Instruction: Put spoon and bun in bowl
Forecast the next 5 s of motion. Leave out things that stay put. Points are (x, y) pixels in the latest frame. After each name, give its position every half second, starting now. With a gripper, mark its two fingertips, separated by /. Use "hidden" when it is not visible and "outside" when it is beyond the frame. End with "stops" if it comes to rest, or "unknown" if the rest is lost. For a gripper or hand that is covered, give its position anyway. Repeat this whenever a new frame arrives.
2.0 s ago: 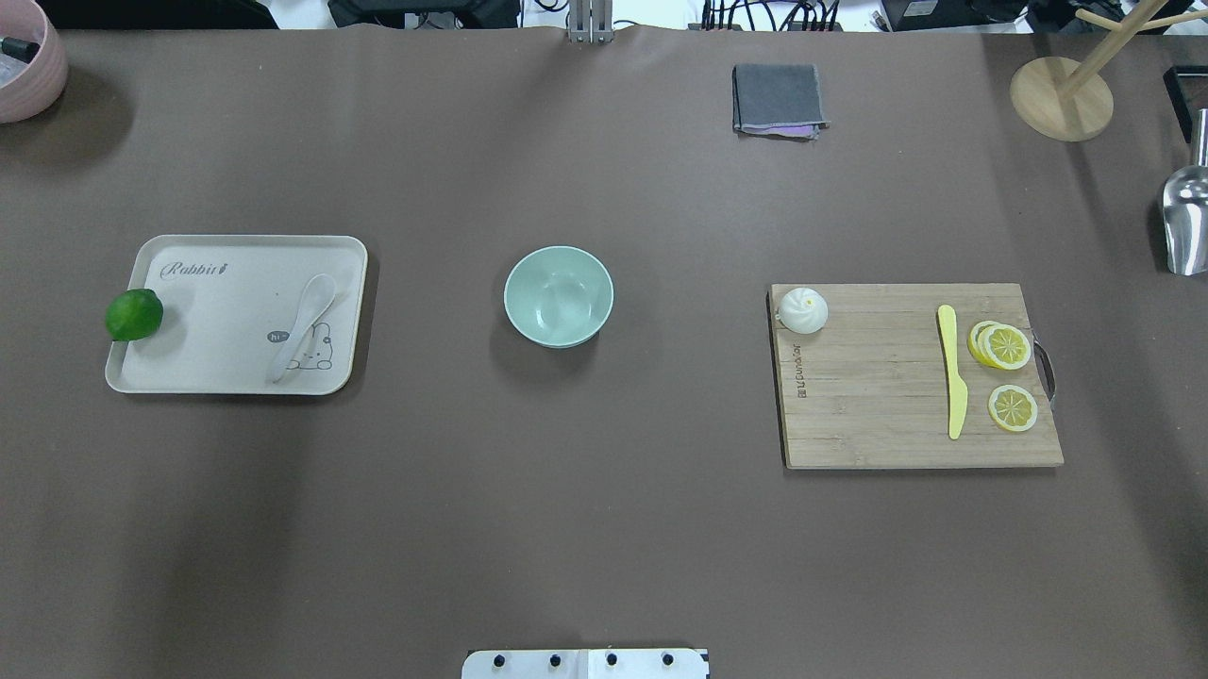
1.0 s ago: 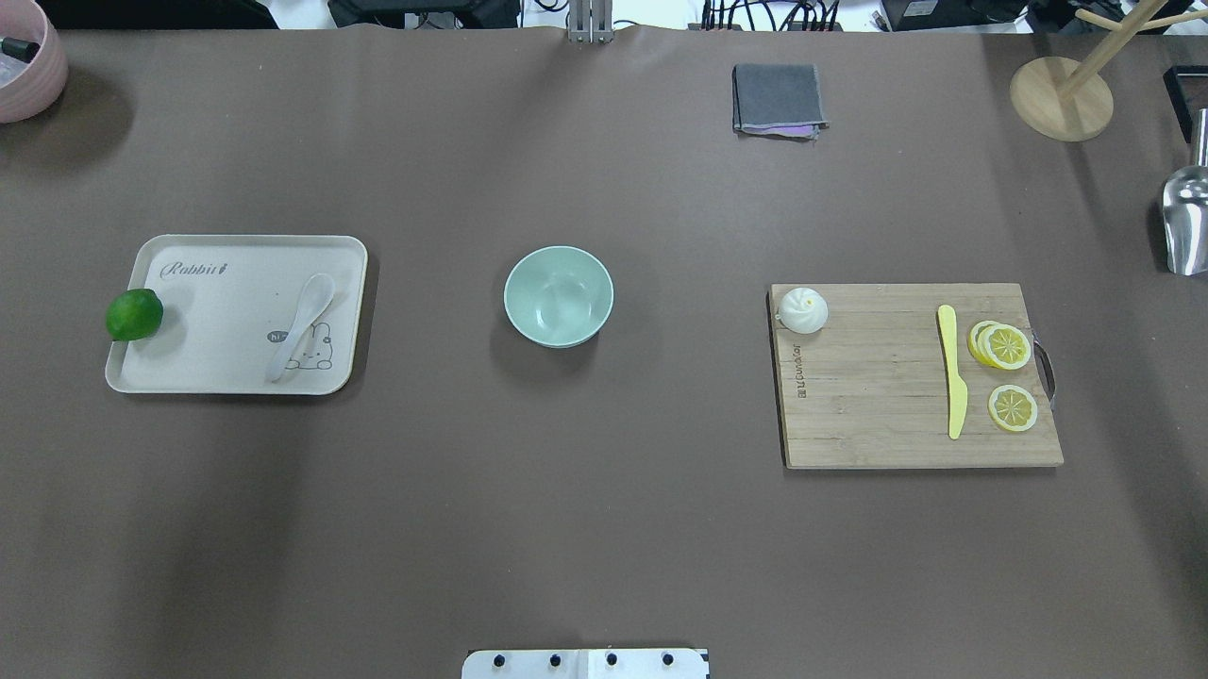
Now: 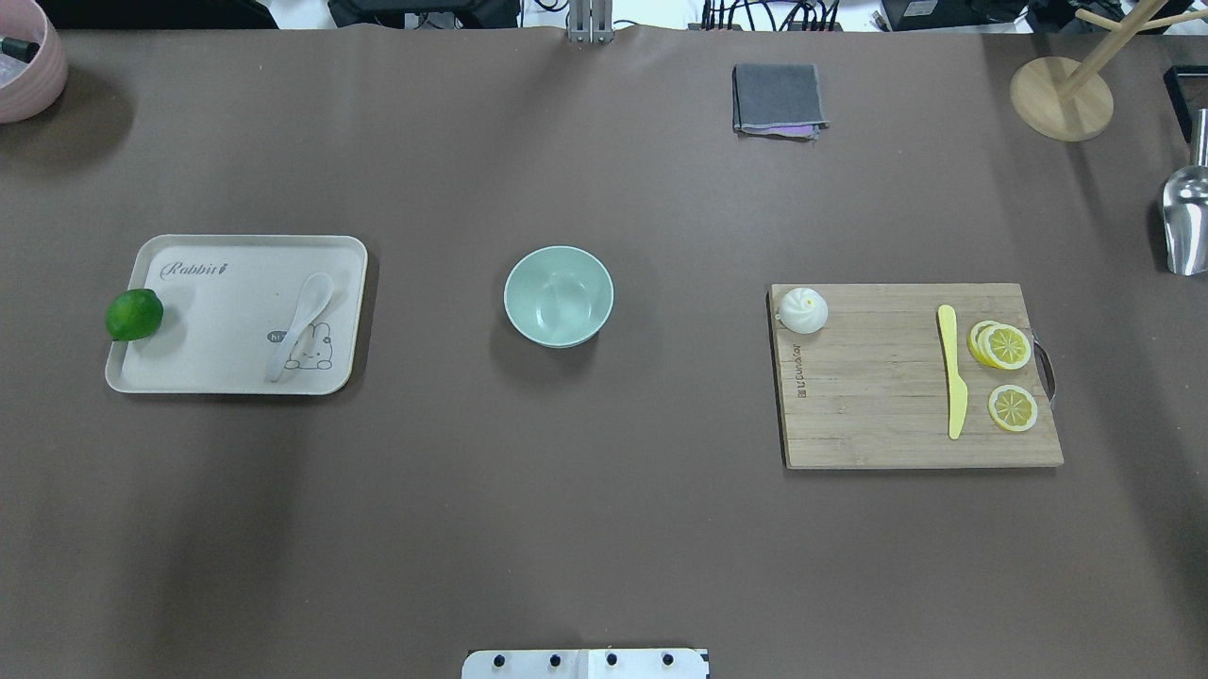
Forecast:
robot's left gripper: outside outside outside outside (26, 162)/(91, 172) (173, 235)/(234, 254) (217, 281)/(274, 304) (261, 306)/(313, 325) (267, 311)/(320, 331) (278, 323)/(304, 333) (284, 333)/(288, 334)
robot's right gripper: outside outside outside outside outside (1145, 228)/(1204, 218) (1053, 242)/(1116, 237) (1011, 259)/(1074, 251) (978, 258)/(1041, 252) (967, 260)/(1030, 254) (961, 261)/(1024, 255)

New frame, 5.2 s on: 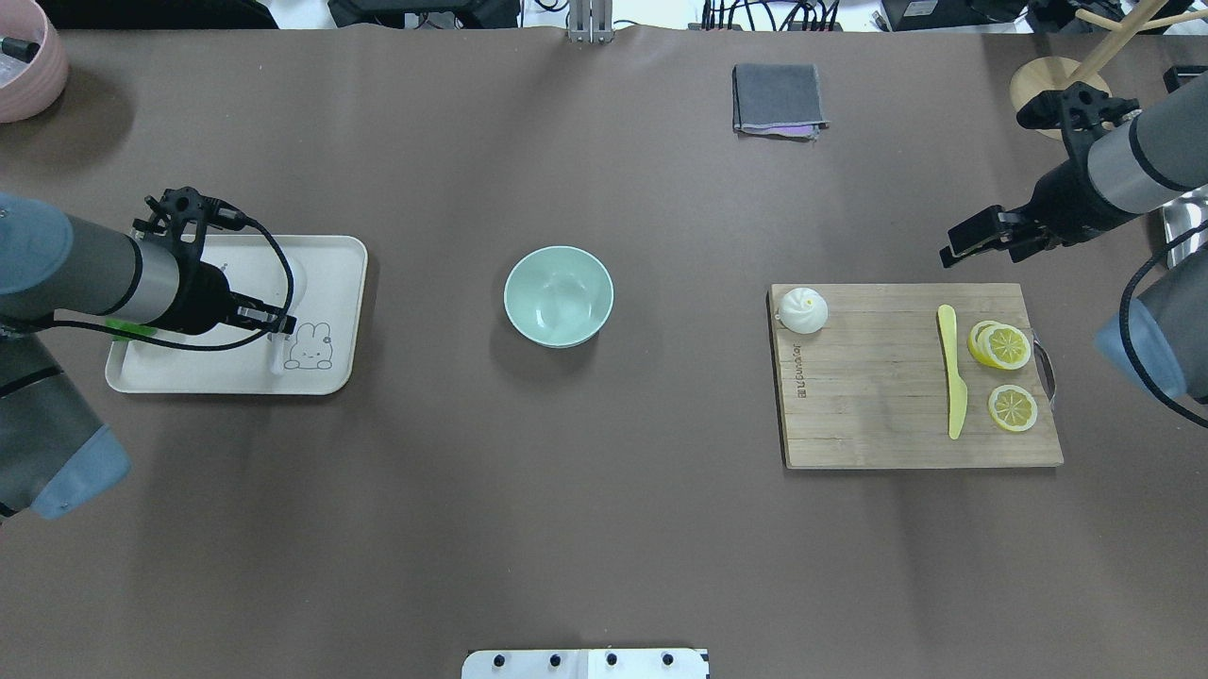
white ceramic spoon: (283, 317) (329, 226) (384, 201) (436, 198) (518, 221) (549, 284) (564, 311) (568, 317) stops
white steamed bun: (802, 309) (802, 309) (802, 309) (794, 287) (773, 246) (748, 244) (692, 247) (598, 260) (546, 255) (540, 280) (538, 294)
robot's left gripper: (288, 321)/(291, 322) (334, 240)/(339, 240) (401, 218)/(406, 218) (428, 214)/(432, 214) (522, 240)/(527, 240) (555, 306)/(559, 305) (520, 313)/(571, 310) (318, 251)/(390, 255) (144, 211)/(222, 221) (126, 202)/(203, 212) (110, 211)/(186, 220)
robot's right gripper: (943, 261)/(1006, 255) (844, 294)/(909, 286) (781, 317)/(840, 310) (785, 302)/(803, 300) (761, 256)/(775, 257) (736, 251)/(747, 253) (695, 255)/(705, 257) (595, 271)/(606, 272) (535, 260)/(551, 262) (518, 253)/(585, 260) (628, 242)/(700, 234)

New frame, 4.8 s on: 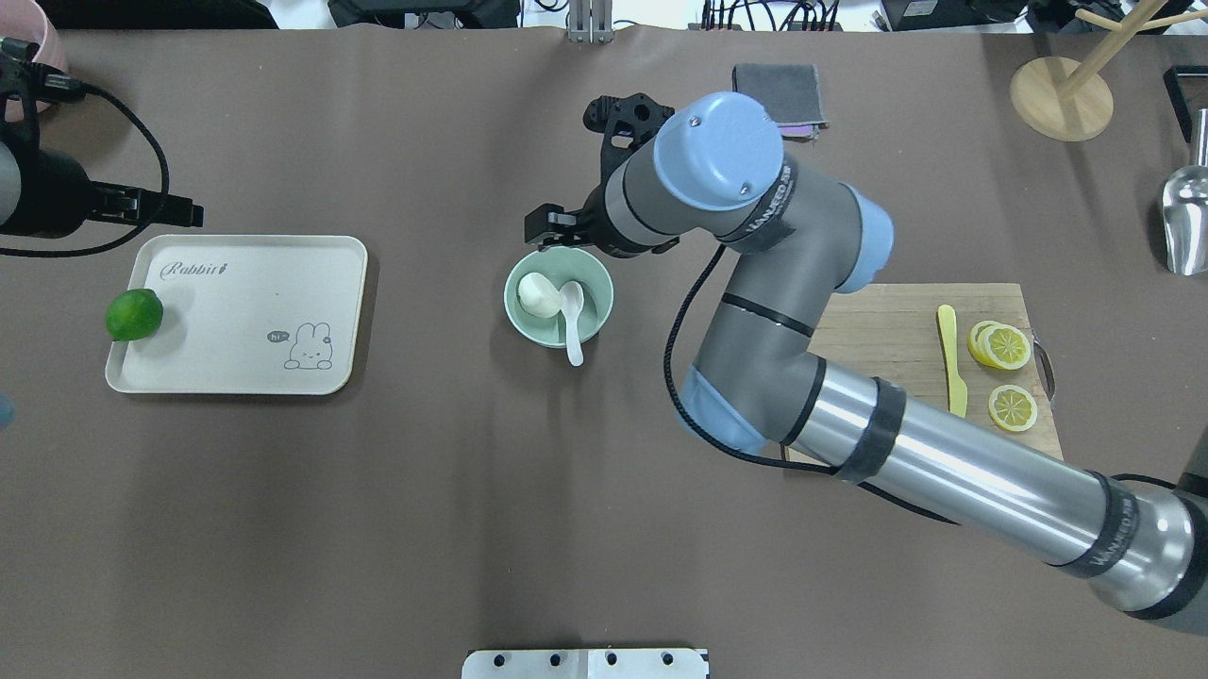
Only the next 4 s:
robot's left gripper: (122, 207)/(197, 216) (88, 216)/(165, 223) outside outside outside outside outside outside outside
robot's right gripper: (545, 246)/(617, 250) (782, 230)/(852, 209) (1052, 191)/(1128, 174) outside outside outside outside outside outside

